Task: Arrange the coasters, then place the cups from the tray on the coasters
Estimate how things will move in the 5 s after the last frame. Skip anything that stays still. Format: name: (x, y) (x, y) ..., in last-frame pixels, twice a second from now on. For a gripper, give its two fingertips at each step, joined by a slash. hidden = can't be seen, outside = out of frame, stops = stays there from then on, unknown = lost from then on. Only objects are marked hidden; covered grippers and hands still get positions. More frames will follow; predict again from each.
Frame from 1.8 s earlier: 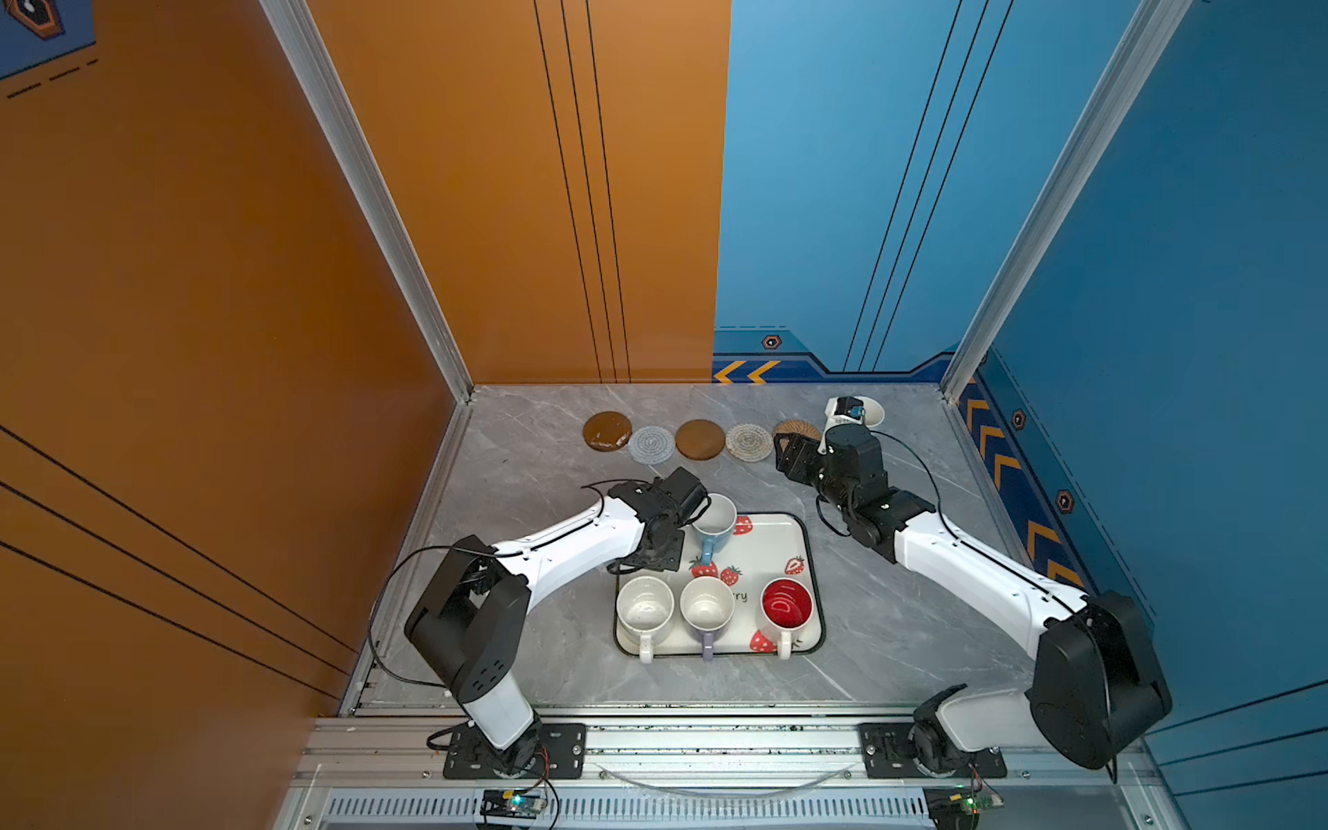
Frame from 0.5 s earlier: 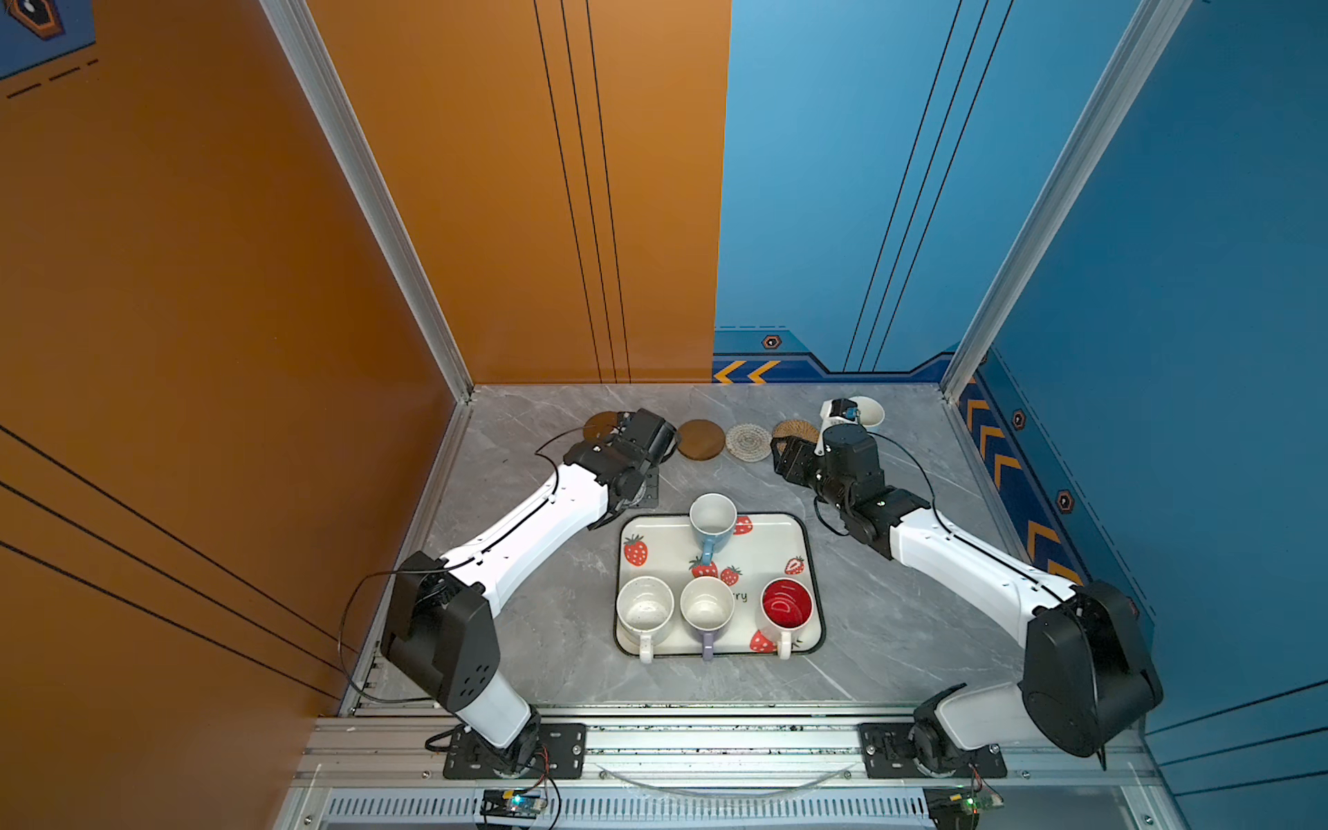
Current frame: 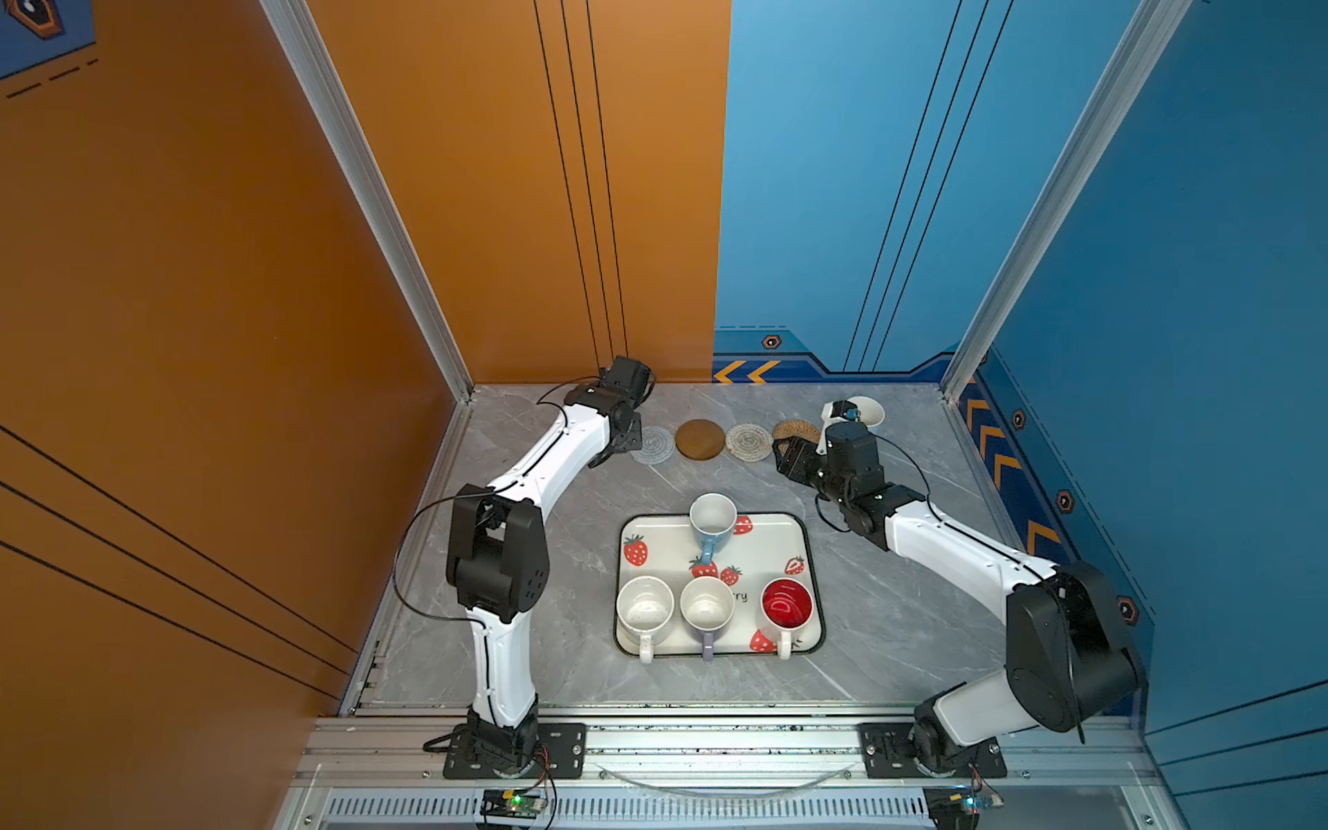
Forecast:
left gripper: (614, 432)/(625, 432) (602, 425)/(612, 425) (602, 430)/(612, 430) (602, 430)/(612, 430) (602, 430)/(613, 430) (602, 430)/(614, 430) (595, 430)/(621, 430) (597, 420)/(635, 422) (618, 425)/(660, 428) (636, 445)/(678, 448) (623, 453)/(665, 457)
right gripper: (774, 442)/(803, 436) (772, 442)/(801, 434) (767, 440)/(796, 432) (764, 440)/(793, 432) (764, 439)/(793, 432) (764, 438)/(793, 432) (764, 438)/(793, 432) (760, 442)/(789, 435) (747, 444)/(781, 438) (728, 463)/(767, 457) (710, 513)/(748, 504)

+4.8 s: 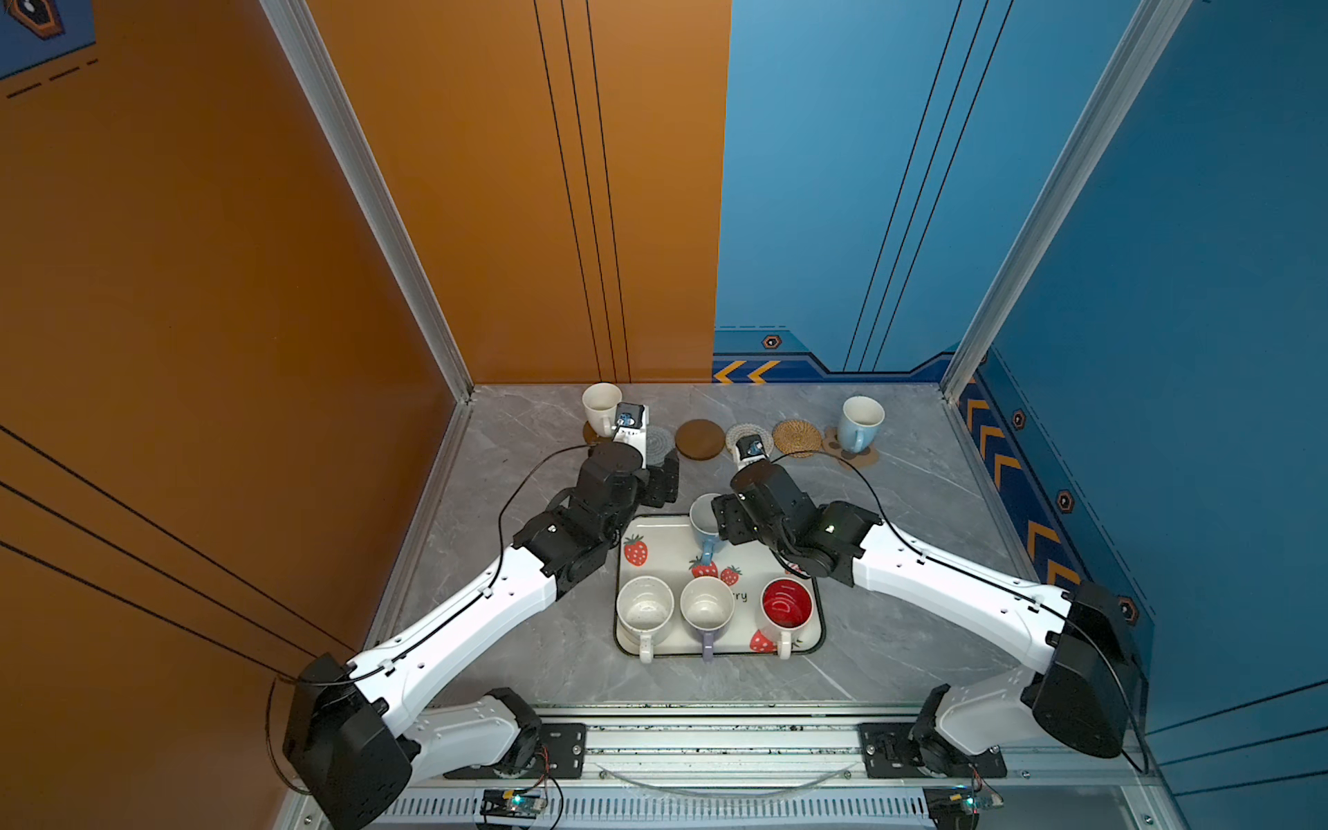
light blue mug: (712, 523) (712, 523) (712, 523) (712, 523) (712, 523) (712, 523) (715, 521) (726, 508) (751, 481) (776, 449) (787, 418)
right gripper: (714, 504)/(753, 494) (701, 529)/(739, 523) (697, 546)/(732, 542) (696, 556)/(726, 554) (699, 555)/(722, 554) (703, 554)/(717, 554) (706, 552)/(717, 552) (721, 539)/(731, 539) (747, 514)/(757, 514) (774, 480)/(784, 480) (785, 444)/(795, 444)

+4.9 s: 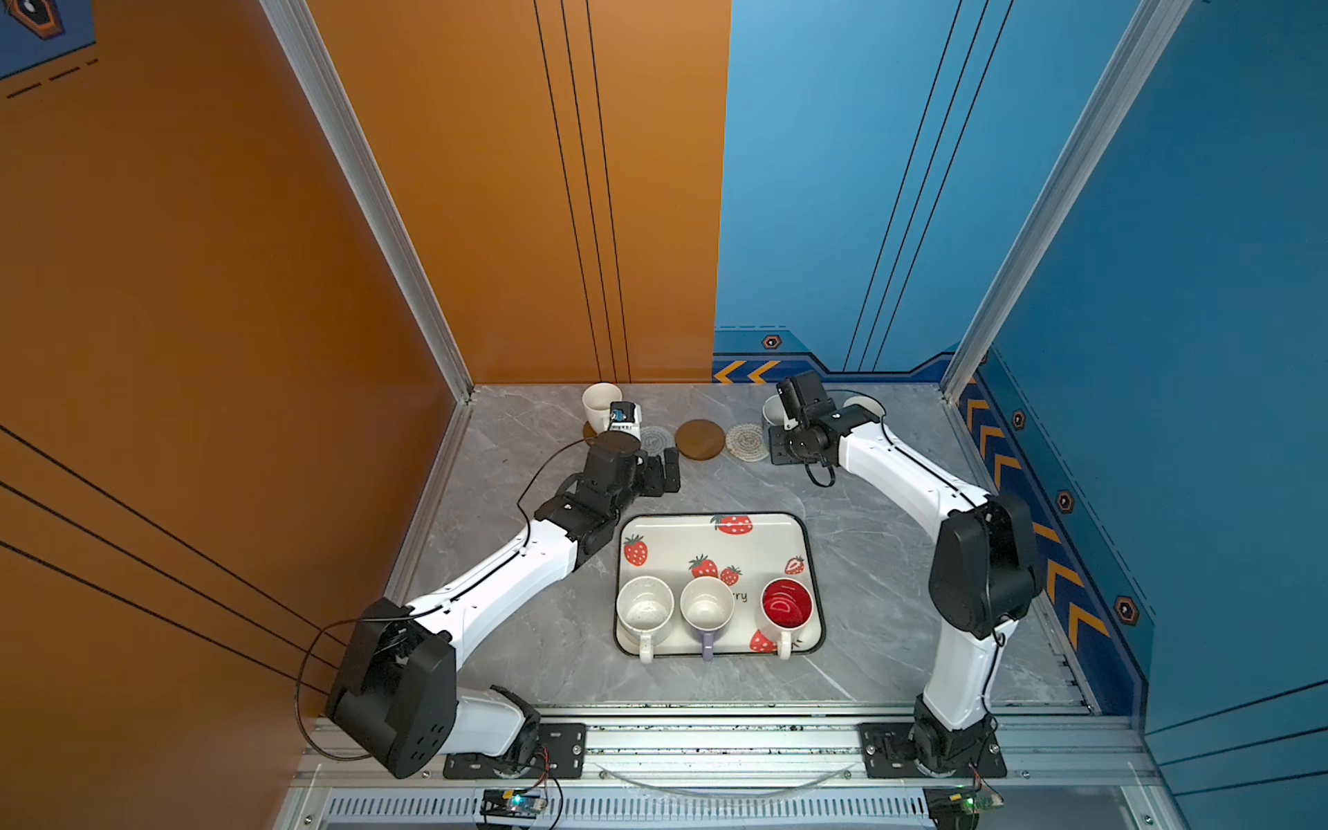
right gripper: (782, 448)/(793, 448) (795, 427)/(805, 427) (797, 432)/(807, 432) (799, 432)/(809, 432) (799, 433)/(809, 433) (797, 434)/(811, 434) (793, 434)/(817, 434) (785, 423)/(817, 423) (771, 397)/(805, 396) (752, 409)/(787, 407) (742, 419)/(777, 417)

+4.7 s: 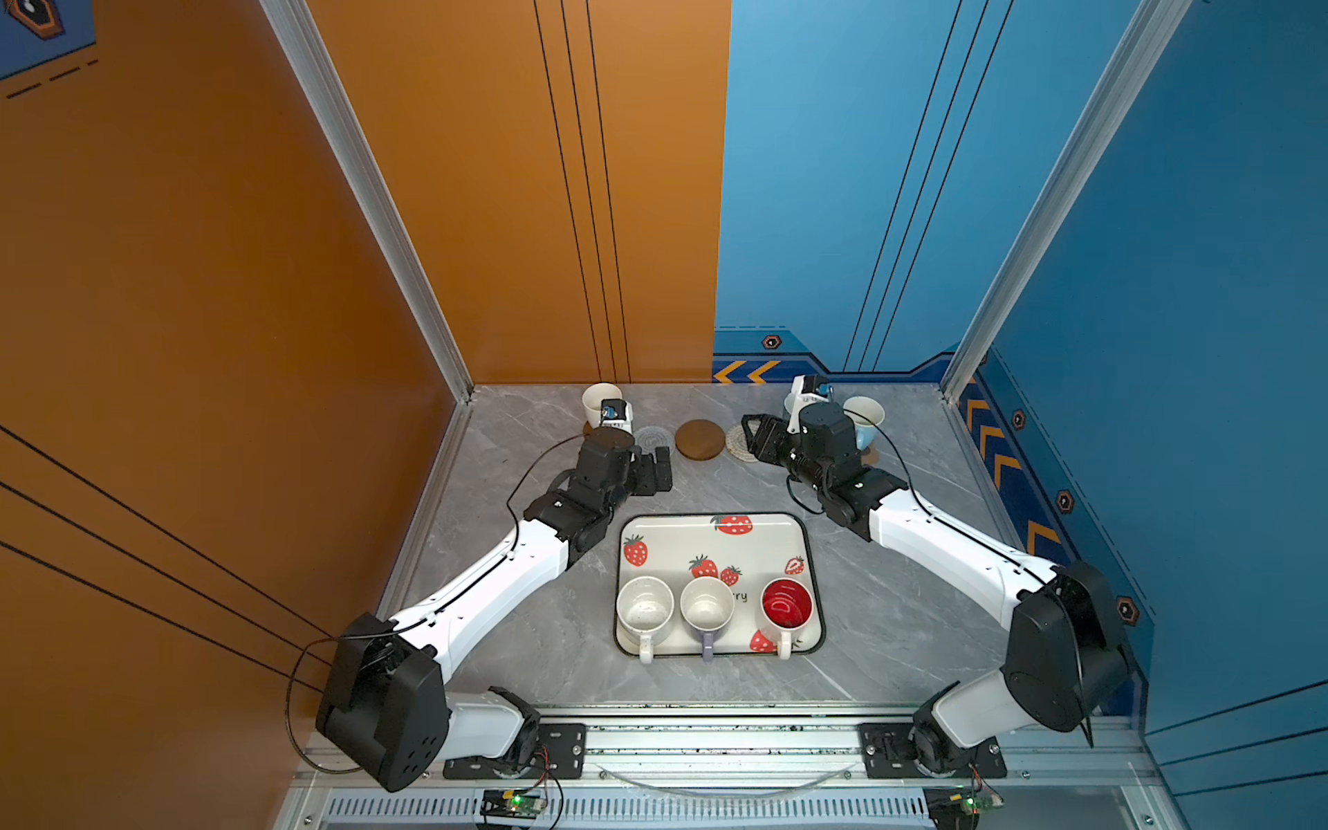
left gripper: (623, 446)/(664, 448) (633, 449)/(675, 453) (628, 500)/(669, 506) (617, 589)/(656, 597) (626, 644)/(666, 652) (622, 653)/(660, 659) (628, 657)/(662, 660) (634, 653)/(663, 655) (638, 651)/(658, 652) stops

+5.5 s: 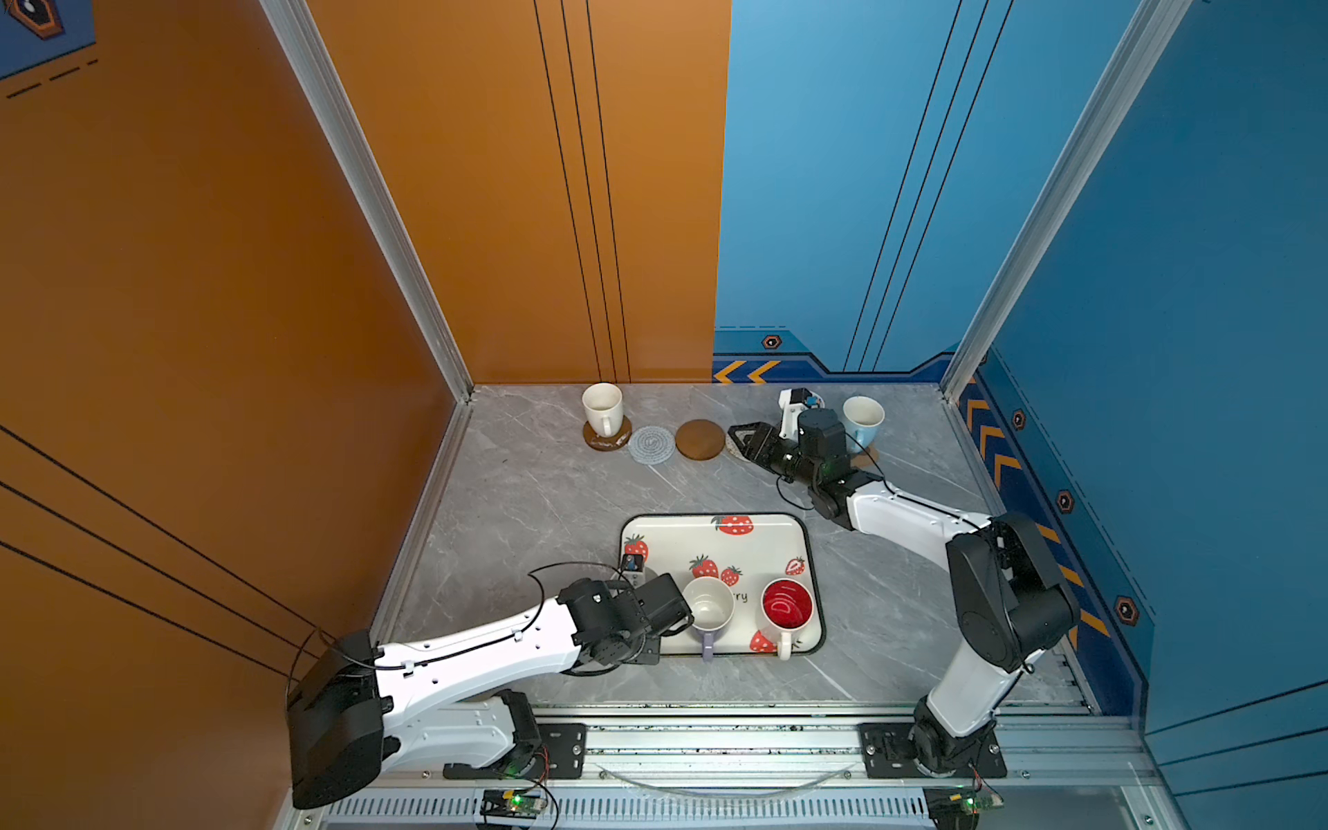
left gripper: (635, 645)/(647, 645) (637, 590)/(650, 590) (643, 520)/(654, 520) (649, 470)/(659, 470) (655, 447)/(666, 447) (651, 444)/(662, 444) (647, 448)/(658, 448) (647, 447)/(658, 447) (647, 446)/(659, 446) (643, 445)/(663, 445) (634, 441)/(666, 441)

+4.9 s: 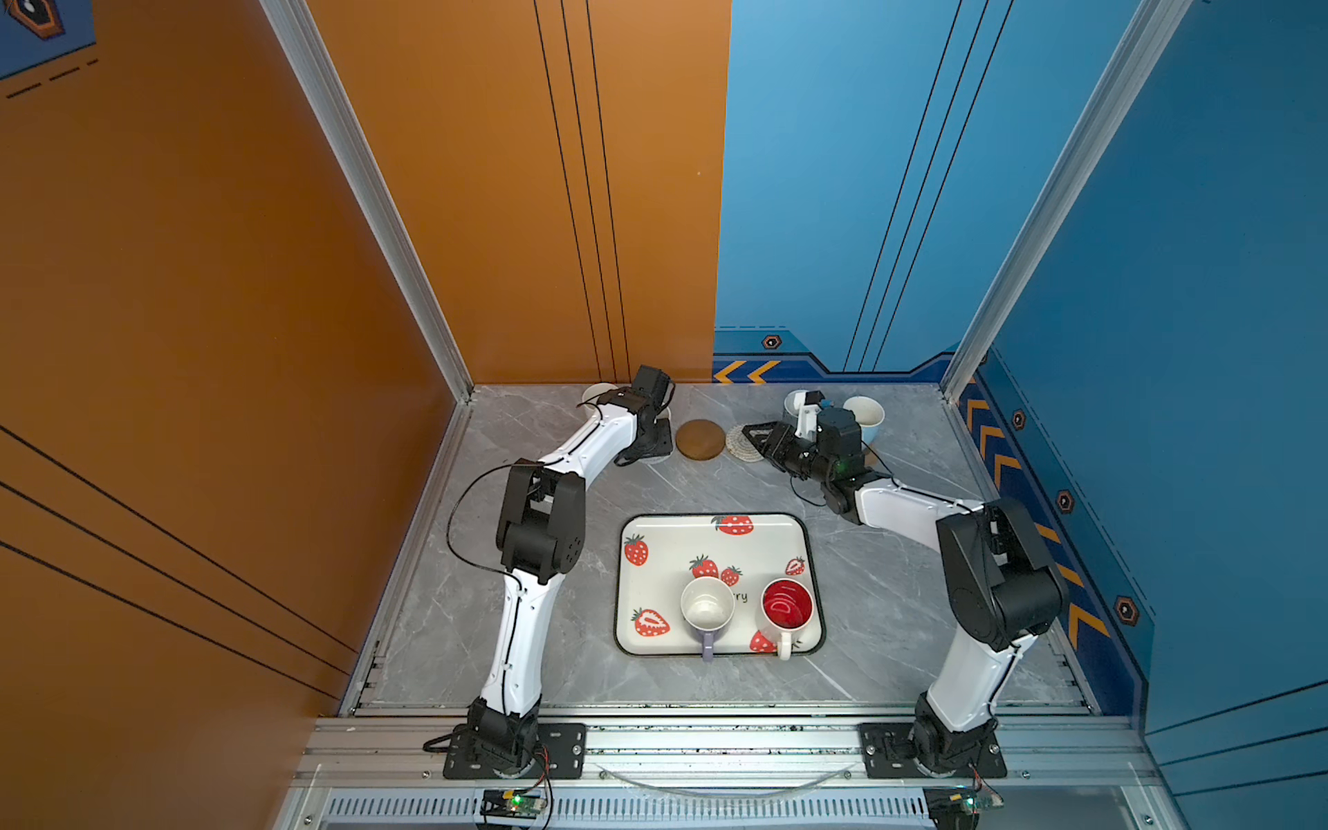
left gripper: (635, 442)/(666, 442) (631, 438)/(664, 438) (626, 440)/(664, 441) (615, 438)/(654, 440) (610, 443)/(652, 445) stops
right gripper: (743, 427)/(776, 421) (743, 427)/(776, 421) (734, 427)/(767, 421) (746, 436)/(782, 431) (776, 489)/(815, 480) (799, 577)/(830, 563) (793, 635)/(825, 626) (786, 654)/(819, 648) (779, 654)/(810, 650) (771, 654)/(801, 651) (772, 654)/(797, 652)

